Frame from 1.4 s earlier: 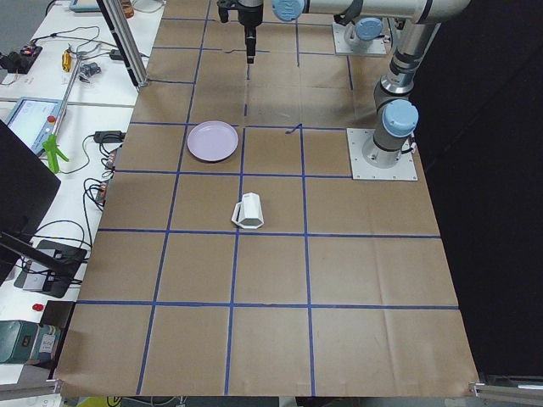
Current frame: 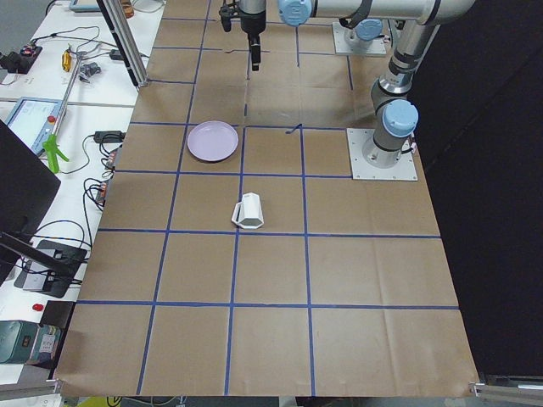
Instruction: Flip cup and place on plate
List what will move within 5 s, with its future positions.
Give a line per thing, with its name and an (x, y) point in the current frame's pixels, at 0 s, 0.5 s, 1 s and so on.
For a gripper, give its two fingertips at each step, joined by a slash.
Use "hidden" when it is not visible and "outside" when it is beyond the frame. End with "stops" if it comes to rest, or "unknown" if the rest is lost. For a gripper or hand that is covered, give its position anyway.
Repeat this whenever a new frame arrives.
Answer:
white faceted cup: (249, 211) (249, 211) (249, 211) (249, 211) (249, 211) (249, 211) (249, 211) (249, 211) (248, 211) (245, 204) (244, 186)
black robot gripper: (255, 70)/(255, 64) (255, 141)/(255, 134) (256, 204)/(256, 195) (258, 232)/(258, 224) (260, 219)/(260, 221) (263, 208)/(263, 218) (259, 204)/(259, 215) (254, 200)/(254, 212) (245, 201)/(246, 211) (244, 199)/(244, 204) (244, 178)/(245, 182)

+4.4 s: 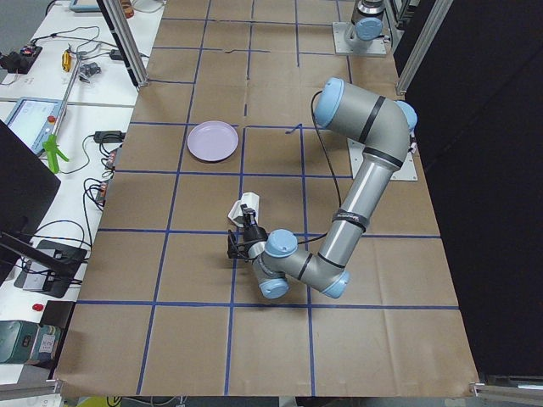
white faceted cup: (245, 209) (245, 191) (244, 172) (236, 148) (221, 120) (209, 96) (211, 110) (214, 123) (216, 132) stops
black robot gripper: (243, 205)/(244, 209) (244, 184)/(245, 188) (245, 162)/(245, 166) (236, 138)/(236, 141) (220, 112)/(220, 112) (207, 90)/(207, 87) (210, 103)/(210, 100) (213, 116)/(213, 114) (215, 125)/(216, 123) (217, 126)/(219, 122) (225, 113)/(227, 107)

